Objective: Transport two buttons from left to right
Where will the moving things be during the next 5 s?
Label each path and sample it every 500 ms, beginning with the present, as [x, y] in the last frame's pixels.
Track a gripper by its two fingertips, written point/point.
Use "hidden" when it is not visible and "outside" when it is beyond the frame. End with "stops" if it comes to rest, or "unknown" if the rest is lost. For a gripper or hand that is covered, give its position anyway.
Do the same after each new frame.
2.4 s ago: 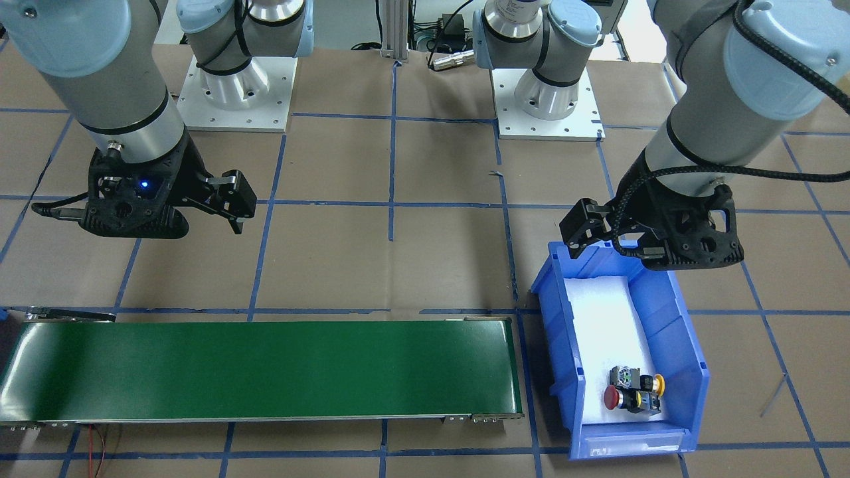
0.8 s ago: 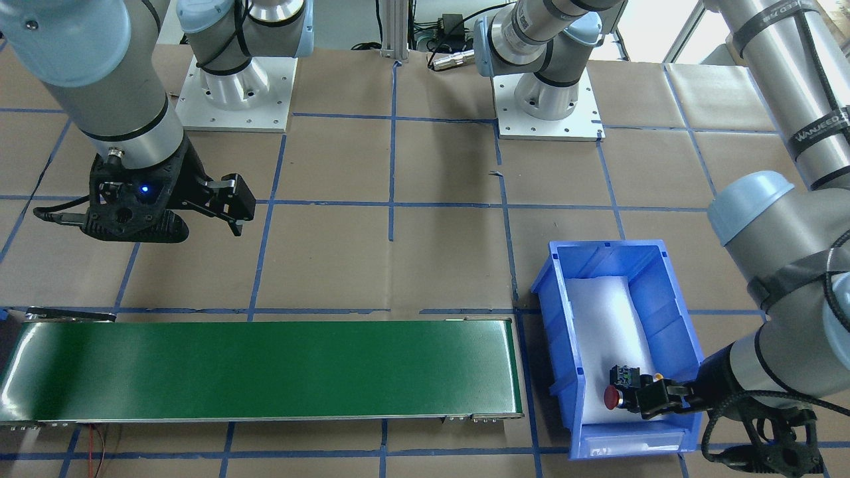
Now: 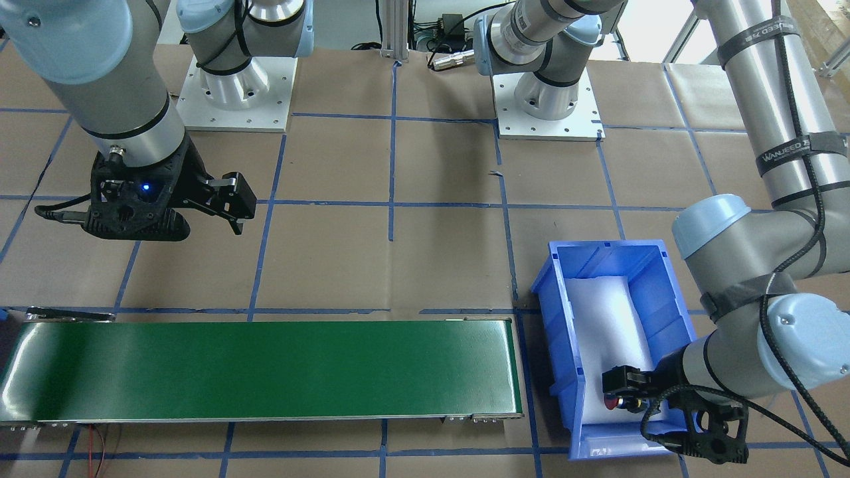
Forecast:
red push button: [632, 400] [632, 400] [632, 400] [632, 400] [632, 400] [632, 400] [632, 400] [632, 400] [644, 395] [661, 389] [626, 374]
robot's left gripper: [665, 401]/[608, 392] [665, 402]/[610, 390] [663, 407]/[609, 394] [658, 414]/[605, 401] [659, 415]/[607, 402] [661, 415]/[609, 401] [660, 413]/[608, 399] [658, 412]/[606, 399] [659, 412]/[616, 401] [695, 391]/[646, 383] [659, 353]/[605, 352]

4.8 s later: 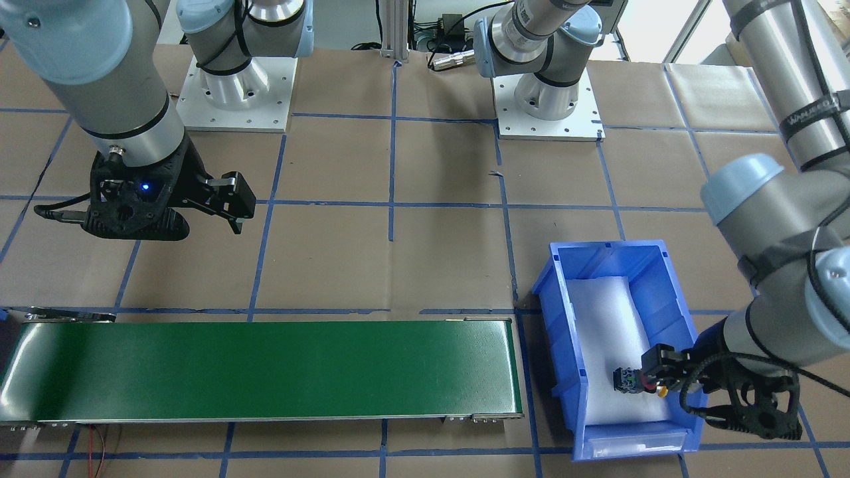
red push button: [669, 385] [576, 361] [515, 376] [467, 393] [460, 395] [453, 397] [445, 397] [437, 397] [429, 397] [421, 397] [413, 397]
robot's left gripper: [694, 366]/[641, 363] [605, 350]/[553, 352] [529, 364]/[481, 362] [501, 364]/[452, 362] [540, 369]/[480, 370] [664, 377]/[600, 370] [720, 368]/[655, 350] [715, 365]/[654, 339] [716, 367]/[656, 335] [715, 363]/[654, 333] [694, 363]/[640, 328]
robot's right gripper: [237, 226]/[167, 224] [236, 226]/[166, 224] [236, 226]/[166, 224] [236, 226]/[166, 224] [233, 226]/[162, 223] [232, 226]/[162, 223] [232, 226]/[162, 223] [233, 226]/[162, 223] [229, 229]/[158, 225] [213, 233]/[143, 228] [209, 234]/[138, 229]

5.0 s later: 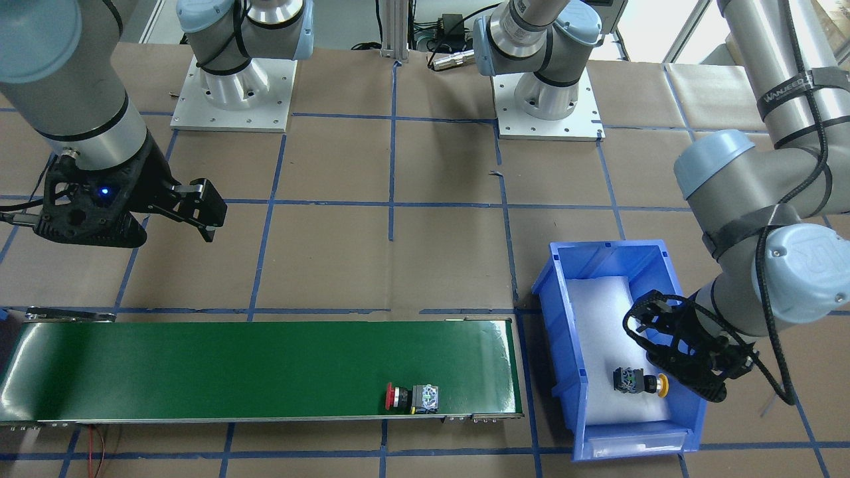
red push button: [412, 397] [404, 397] [397, 398] [388, 398] [375, 398] [368, 398] [356, 399] [344, 400] [335, 401] hidden hidden
robot's left gripper: [691, 364]/[639, 327] [675, 375]/[636, 326] [669, 392]/[636, 340] [655, 409]/[625, 356] [651, 409]/[621, 357] [644, 402]/[616, 352] [641, 407]/[613, 357] [637, 405]/[613, 362] [639, 398]/[626, 377] [650, 389]/[636, 366] [660, 357]/[643, 334]
robot's right gripper: [209, 234]/[138, 229] [212, 233]/[140, 229] [228, 237]/[155, 242] [291, 265]/[227, 291] [329, 292]/[281, 333] [344, 333]/[308, 385] [366, 365]/[334, 420] [381, 376]/[354, 430] [374, 382]/[353, 428] [361, 391]/[349, 420] [331, 401]/[318, 426]

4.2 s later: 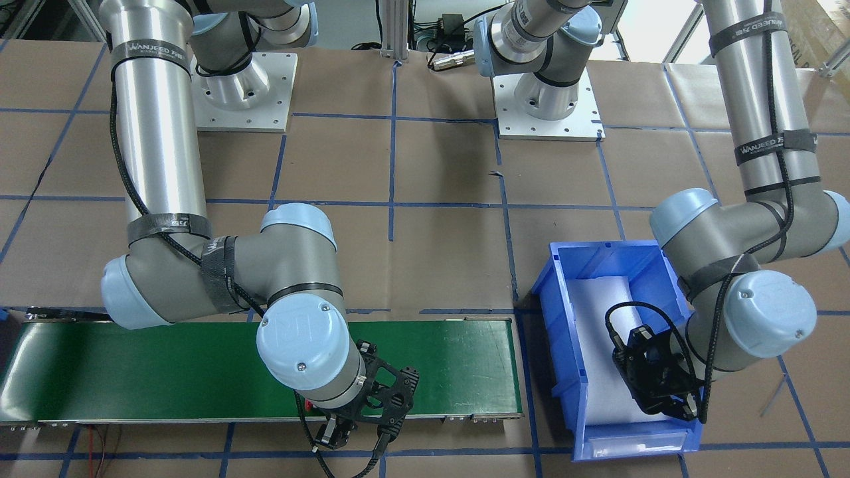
yellow push button: hidden hidden hidden hidden hidden [499, 377] [475, 382] [454, 387] [449, 388] [439, 388] [430, 388]
robot's left gripper: [643, 397]/[630, 375] [656, 376]/[641, 354] [640, 353]/[622, 330] [567, 361]/[550, 339] [518, 381]/[500, 360] [487, 396]/[468, 373] [495, 400]/[453, 353] [583, 406]/[528, 361] [631, 382]/[568, 344] [641, 333]/[578, 304] [633, 261]/[572, 238]
robot's right gripper: [368, 386]/[353, 423] [355, 395]/[345, 419] [292, 403]/[276, 429] [103, 385]/[74, 409] outside outside outside outside outside outside outside

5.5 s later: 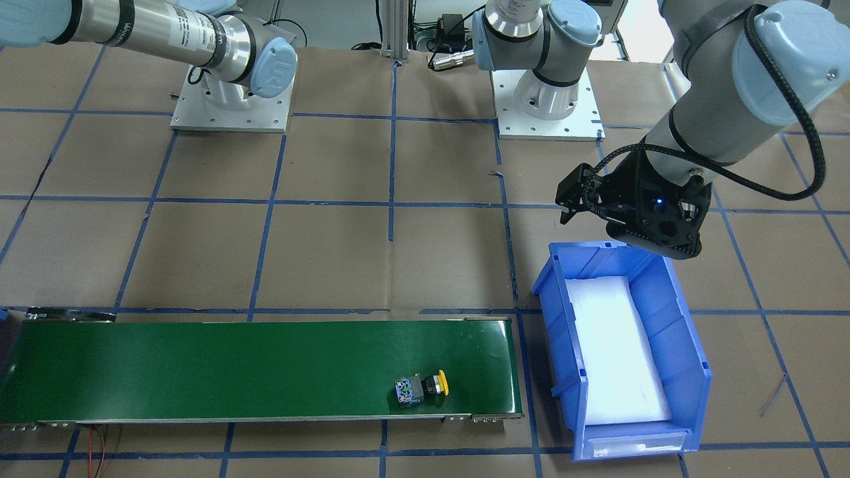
yellow push button: [421, 388] [412, 388] [402, 389] [393, 389] [383, 389] [374, 389] [366, 389] [357, 389] [349, 389] [341, 391] [336, 399]
robot's right gripper: outside outside outside outside [118, 358]/[56, 418] [222, 367]/[190, 435] [280, 370]/[261, 434] [305, 367]/[291, 429] [323, 369]/[312, 429] [324, 374]/[315, 429] [313, 395]/[308, 422]

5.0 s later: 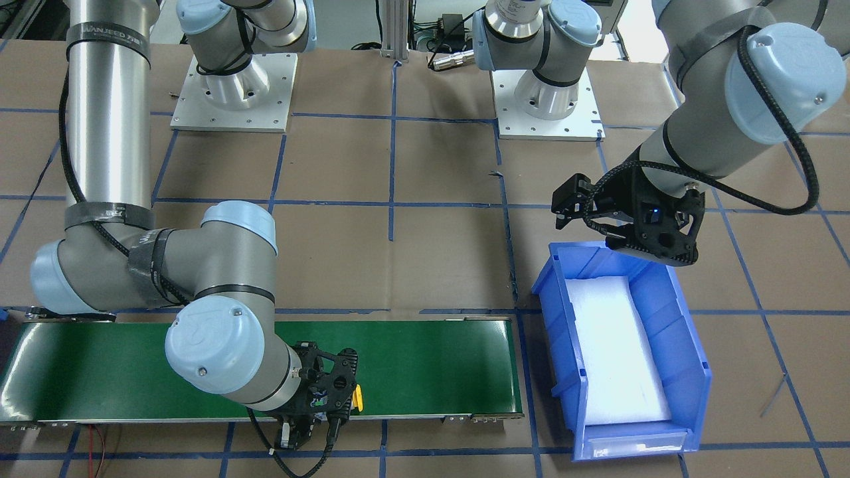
yellow push button: [336, 400] [155, 424] hidden hidden hidden hidden hidden hidden hidden hidden hidden
robot's right gripper: [307, 397]/[301, 425] [161, 422]/[142, 453] outside outside outside outside outside outside outside outside outside

